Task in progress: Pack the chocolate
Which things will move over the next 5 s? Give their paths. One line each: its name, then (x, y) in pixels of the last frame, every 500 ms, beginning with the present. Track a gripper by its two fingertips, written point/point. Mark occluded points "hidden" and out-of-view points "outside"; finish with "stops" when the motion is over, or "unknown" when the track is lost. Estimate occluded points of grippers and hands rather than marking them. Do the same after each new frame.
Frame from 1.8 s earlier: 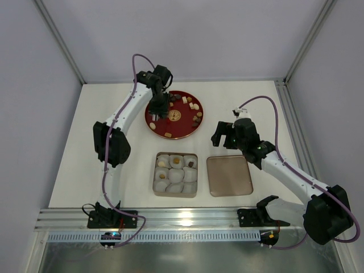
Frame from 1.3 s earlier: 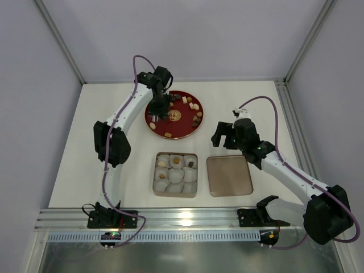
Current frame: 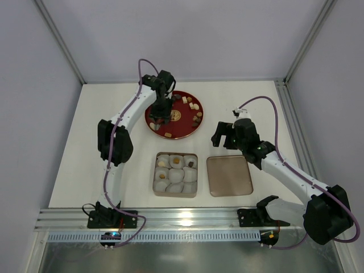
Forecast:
metal tongs: (162, 119) (162, 121) (162, 119) (162, 119) (162, 119) (162, 119) (162, 118) (161, 116) (160, 115) (158, 116) (156, 126)
left gripper: (156, 119)/(167, 122) (156, 120)/(167, 124) (156, 119)/(167, 123) (156, 119)/(167, 123) (156, 119)/(167, 123) (156, 119)/(167, 122) (156, 118)/(167, 122) (155, 116)/(165, 120) (154, 115)/(164, 119) (152, 116)/(161, 121) (150, 127)/(160, 130)

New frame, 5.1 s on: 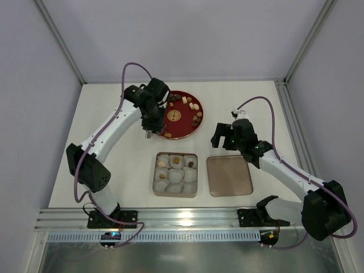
metal tongs: (156, 128) (156, 147) (158, 169) (162, 179) (162, 180) (163, 180) (168, 169) (162, 131) (162, 111) (165, 104) (166, 106)
red chocolate: (164, 129) (168, 142) (173, 161) (175, 171) (175, 173) (176, 177) stops
left gripper: (150, 129)/(160, 132) (150, 146)/(158, 151) (152, 168)/(159, 174) (156, 178)/(162, 184) (156, 179)/(163, 185) (157, 179)/(163, 185) (162, 170)/(168, 176) (156, 132)/(166, 136) (157, 112)/(167, 113) (160, 105)/(170, 107) (161, 107)/(171, 108)

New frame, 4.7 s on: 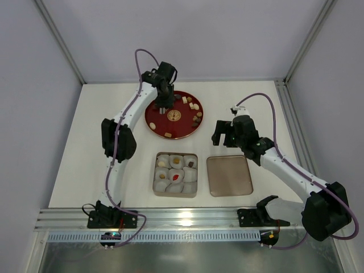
metal tongs: (166, 105) (167, 107) (167, 110) (167, 109) (166, 108) (167, 120) (172, 144) (176, 168) (177, 179) (178, 180) (175, 176)
left gripper: (161, 106)/(171, 107) (162, 107)/(172, 109) (162, 109)/(172, 110) (162, 108)/(171, 110) (160, 107)/(170, 109) (161, 119)/(170, 122) (166, 143)/(174, 148) (170, 168)/(177, 174) (172, 179)/(178, 185) (173, 180)/(180, 187) (170, 176)/(177, 183)

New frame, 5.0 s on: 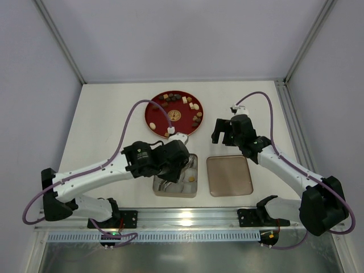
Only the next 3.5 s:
metal tongs: (175, 176) (145, 129) (124, 113) (125, 122) (126, 132) stops
left gripper: (170, 176)/(177, 183) (139, 132)/(149, 132) (118, 117)/(132, 114) (118, 122)/(132, 119) (116, 131)/(133, 127) (111, 133)/(135, 127) (106, 127)/(133, 120) (105, 123)/(134, 116)

